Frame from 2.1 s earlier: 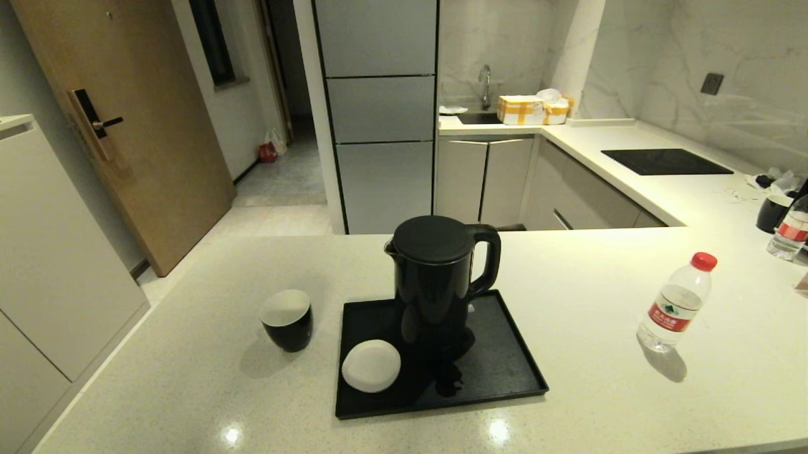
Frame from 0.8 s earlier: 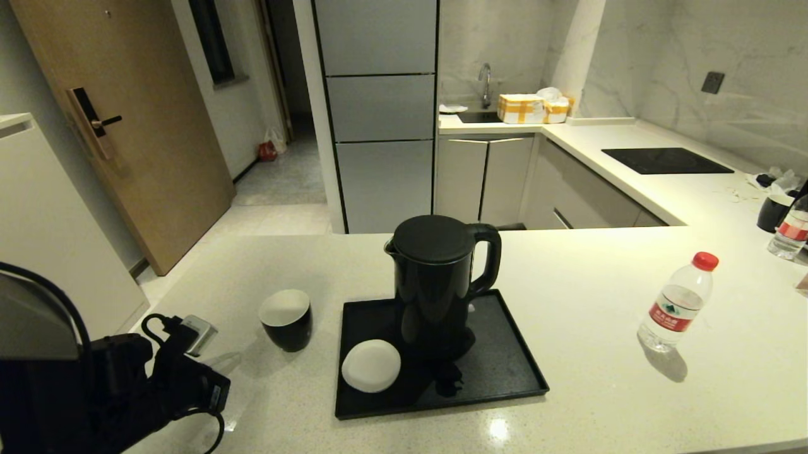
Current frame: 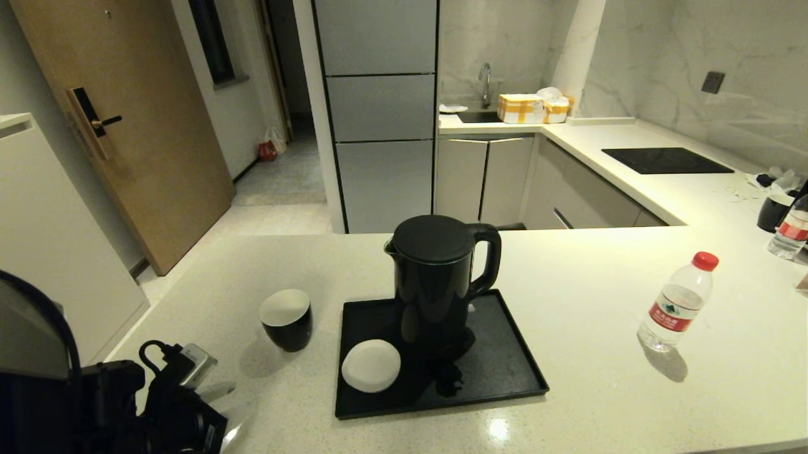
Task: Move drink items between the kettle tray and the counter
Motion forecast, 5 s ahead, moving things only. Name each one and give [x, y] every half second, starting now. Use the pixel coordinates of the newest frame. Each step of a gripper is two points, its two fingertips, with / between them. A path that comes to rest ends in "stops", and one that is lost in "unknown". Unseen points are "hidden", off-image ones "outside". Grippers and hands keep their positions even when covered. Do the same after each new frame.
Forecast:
robot's left gripper: [236, 380]/[258, 396] [249, 352]/[280, 378] [261, 327]/[296, 355] [265, 320]/[306, 344] [264, 320]/[307, 342] [271, 312]/[314, 334] [272, 310]/[315, 332] [274, 308]/[317, 330] [278, 305]/[320, 327] stops

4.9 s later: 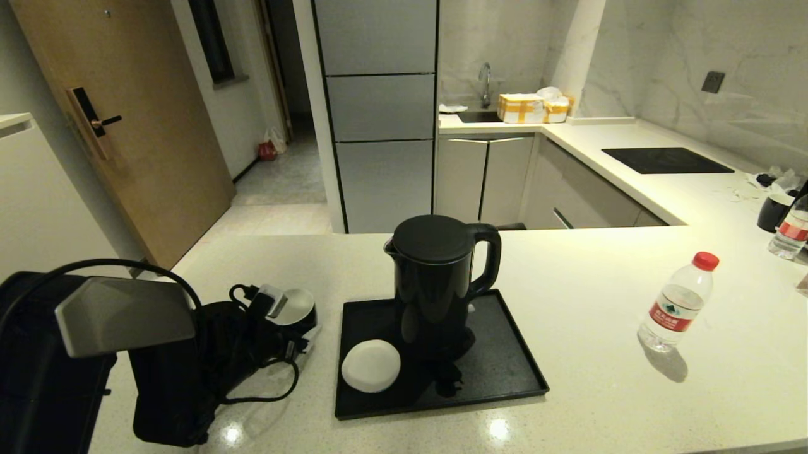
black cup with white interior: [292, 318] [293, 316] [295, 315] [301, 314] [320, 316] [342, 319] [362, 331] [364, 339] [366, 345] stops
robot's left gripper: [281, 300]/[322, 321] [283, 303]/[320, 321] [284, 304]/[320, 322] [286, 301]/[323, 318] [297, 303]/[334, 321] [331, 305]/[369, 329] [352, 318]/[390, 346] [355, 328]/[391, 356] [356, 331]/[392, 359] [355, 333]/[394, 363] [356, 335]/[396, 367]

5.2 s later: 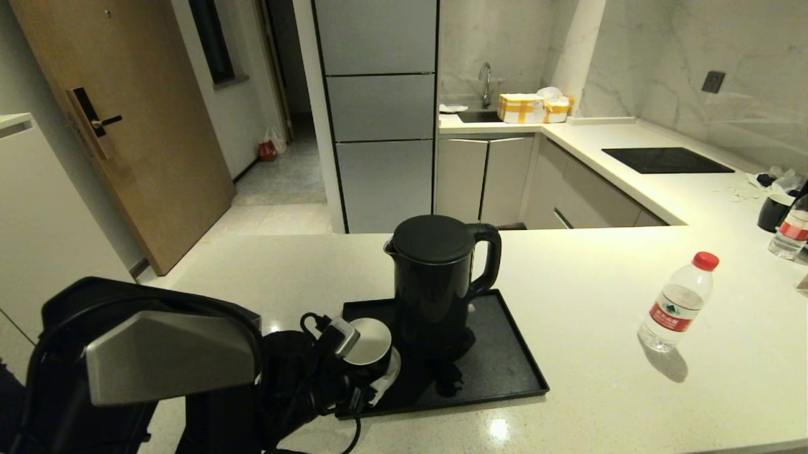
robot's left gripper: [356, 337]/[397, 370] [352, 345]/[394, 379] [346, 349]/[389, 384] [342, 352]/[385, 387] [338, 352]/[382, 388] [330, 354]/[374, 390] [310, 366]/[356, 403] [282, 365]/[331, 399] [228, 324]/[261, 333] [112, 194]/[116, 194] outside

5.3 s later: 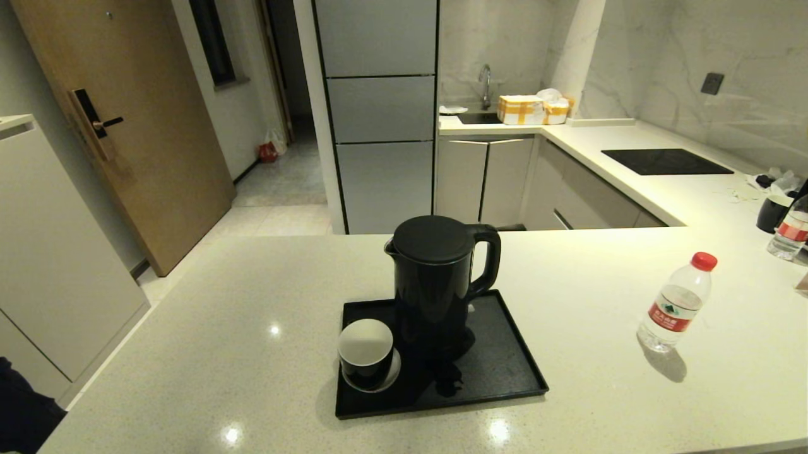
robot's right gripper: outside outside outside outside outside outside outside outside [726, 380]/[728, 380] [691, 355]/[700, 358] [670, 350]/[718, 365]

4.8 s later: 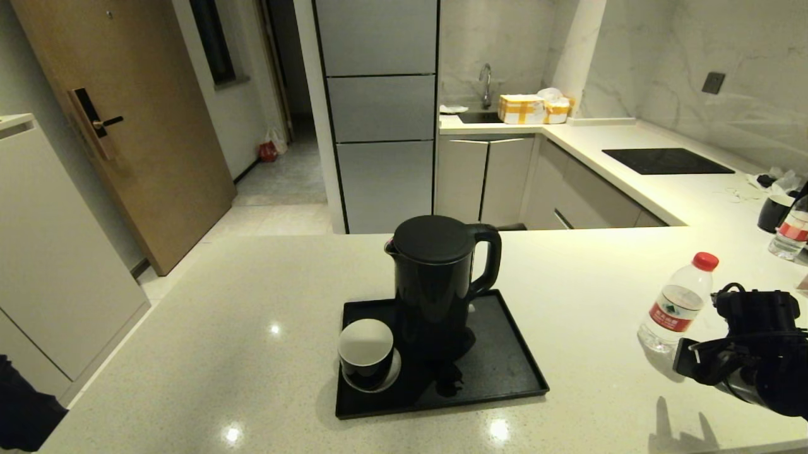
water bottle with red cap: [675, 304] [675, 304] [675, 303] [675, 297] [672, 295] [663, 292] [608, 292] [551, 293] [518, 302] [508, 314] [508, 317]
robot's right gripper: [675, 351]/[712, 362] [660, 330]/[716, 348] [638, 308]/[694, 325] [635, 301]/[692, 317] [644, 300]/[680, 309] [640, 300]/[669, 306] [563, 300]/[590, 299] [526, 305]/[552, 303] [496, 316]/[521, 311] [489, 332]/[513, 327] [488, 344]/[523, 336]

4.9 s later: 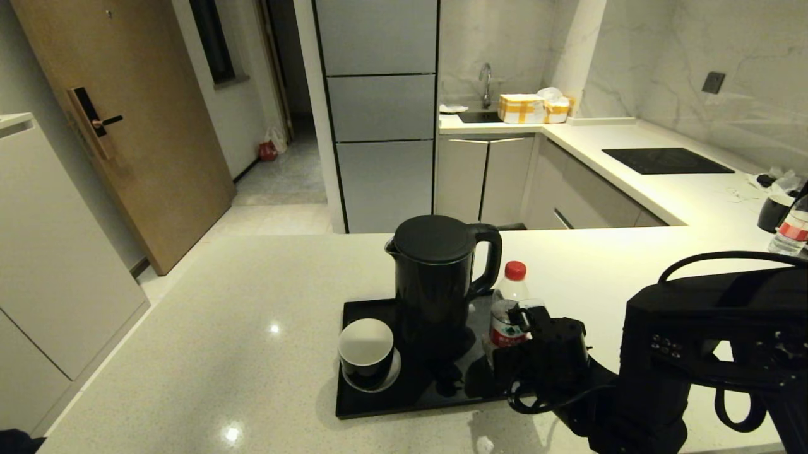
robot's right gripper: [488, 342]/[521, 335] [494, 353]/[538, 343] [515, 369]/[567, 359] [593, 310]/[623, 310] [792, 219]/[795, 219] outside outside outside outside stops

